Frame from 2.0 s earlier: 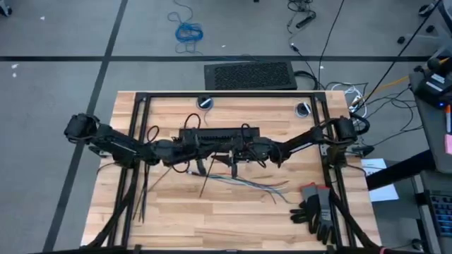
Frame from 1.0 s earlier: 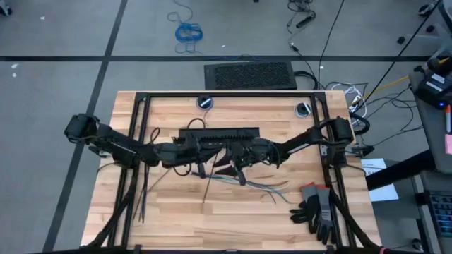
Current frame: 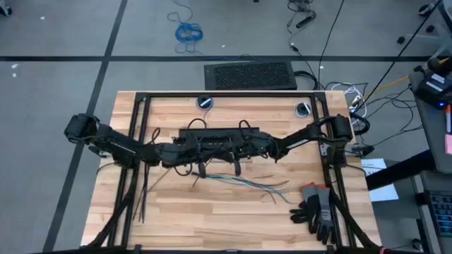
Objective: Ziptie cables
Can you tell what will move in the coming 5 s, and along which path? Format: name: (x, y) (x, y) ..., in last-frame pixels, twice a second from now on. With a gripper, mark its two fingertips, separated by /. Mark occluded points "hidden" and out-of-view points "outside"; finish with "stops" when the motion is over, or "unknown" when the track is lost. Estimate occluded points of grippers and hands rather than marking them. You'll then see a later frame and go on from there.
black zip tie: (207, 166) (216, 162) (223, 157) (221, 155) (222, 160) (222, 155) (223, 153) (225, 159) (223, 168) (222, 178) (221, 184)
left gripper: (224, 150)/(223, 146) (218, 155)/(217, 150) (213, 161)/(212, 154) (213, 167)/(212, 161) (208, 177)/(208, 171) (201, 187)/(200, 181) (200, 189)/(200, 185) (201, 183)/(201, 181) (204, 179)/(204, 177) (206, 176)/(206, 174) (214, 172)/(212, 166)
right gripper: (213, 156)/(214, 152) (222, 148)/(222, 145) (229, 141)/(229, 138) (229, 138)/(229, 135) (227, 141)/(227, 138) (225, 138)/(225, 135) (225, 137)/(225, 134) (227, 140)/(227, 137) (225, 149)/(225, 147) (222, 160)/(222, 158) (221, 165)/(221, 163)

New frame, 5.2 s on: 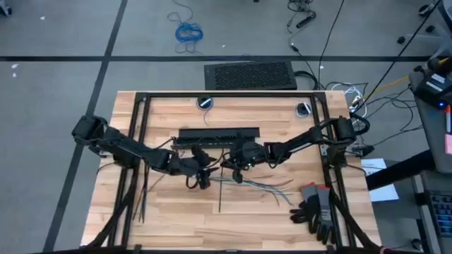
black zip tie: (221, 184) (221, 185) (221, 185) (221, 186) (221, 188) (222, 188) (222, 189) (223, 190) (223, 197) (231, 205) (237, 206)
multicolored cable bundle: (246, 185) (246, 185) (246, 185) (246, 185) (246, 185) (246, 186) (246, 186) (246, 187) (246, 188) (246, 191) (246, 195)
left gripper: (219, 168)/(217, 159) (221, 165)/(220, 155) (224, 164)/(224, 158) (224, 162)/(224, 160) (225, 163)/(224, 161) (223, 163)/(222, 161) (221, 163)/(219, 161) (219, 165)/(218, 163) (222, 171)/(220, 169) (232, 178)/(231, 176) (239, 178)/(238, 176)
right gripper: (220, 165)/(220, 163) (220, 166)/(220, 164) (220, 166)/(220, 164) (223, 165)/(224, 160) (229, 163)/(230, 157) (232, 181)/(233, 174) (235, 198)/(235, 192) (238, 213)/(238, 207) (242, 217)/(241, 210) (241, 218)/(239, 211) (238, 216)/(237, 209)

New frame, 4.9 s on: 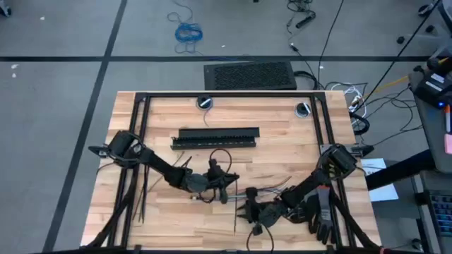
black zip tie: (236, 205) (242, 212) (239, 214) (235, 214) (232, 215) (235, 214) (235, 213) (227, 208) (219, 200) stops
left gripper: (239, 177)/(238, 175) (239, 183)/(238, 181) (239, 184)/(238, 182) (240, 188)/(239, 186) (241, 188)/(241, 186) (241, 184)/(241, 182) (239, 184)/(238, 181) (226, 183)/(224, 181) (218, 175)/(217, 173) stops
right gripper: (237, 216)/(237, 209) (242, 215)/(241, 209) (246, 218)/(245, 211) (241, 202)/(242, 192) (238, 185)/(241, 177) (243, 182)/(245, 177) (245, 180)/(247, 176) (244, 189)/(246, 182) (240, 208)/(241, 199) (236, 221)/(236, 212) (235, 226)/(235, 218)

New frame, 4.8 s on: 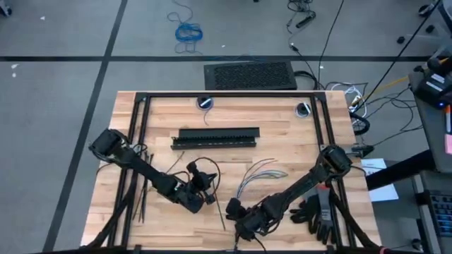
multicolored cable bundle: (246, 192) (247, 191) (249, 191) (251, 190) (242, 193) (235, 195) (235, 197) (235, 197) (235, 197) (235, 193) (235, 186)
right gripper: (234, 227)/(234, 219) (236, 224)/(235, 217) (237, 222)/(235, 215) (239, 219)/(236, 214) (224, 217)/(222, 213) (213, 216)/(211, 212) (219, 220)/(215, 214) (226, 221)/(218, 216) (226, 217)/(219, 212) (222, 213)/(220, 209) (218, 208)/(218, 204)

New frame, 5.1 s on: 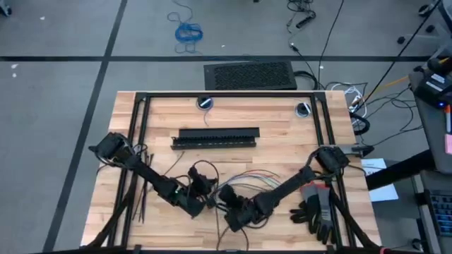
black zip tie: (217, 210) (243, 210) (244, 219) (243, 225) stops
multicolored cable bundle: (234, 184) (238, 188) (243, 195) (244, 200) (244, 202) (244, 203) (244, 204) (244, 205) (244, 207) stops
left gripper: (218, 181)/(217, 179) (233, 180)/(232, 178) (243, 192)/(242, 190) (244, 200)/(243, 198) (244, 203)/(243, 201) (245, 202)/(243, 200) (245, 201)/(244, 199) (244, 202)/(243, 200) (243, 205)/(242, 203) (241, 206)/(240, 204) (239, 206)/(237, 204)
right gripper: (217, 207)/(218, 202) (247, 212)/(249, 207) (263, 223)/(263, 219) (257, 246)/(256, 241) (248, 253)/(248, 248) (247, 253)/(247, 249) (246, 253)/(247, 250) (245, 253)/(245, 250) (243, 253)/(243, 250) (241, 251)/(242, 249) (240, 246)/(240, 244)

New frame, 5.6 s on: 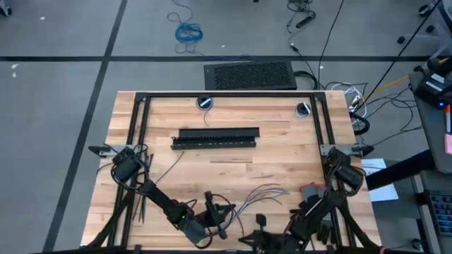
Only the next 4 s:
right gripper: (238, 241)/(239, 238) (244, 224)/(244, 222) (244, 224)/(244, 222) (243, 224)/(243, 221) (243, 223)/(243, 221) (243, 222)/(243, 220) (241, 220)/(241, 218) (239, 218)/(239, 216) (237, 215)/(237, 213)

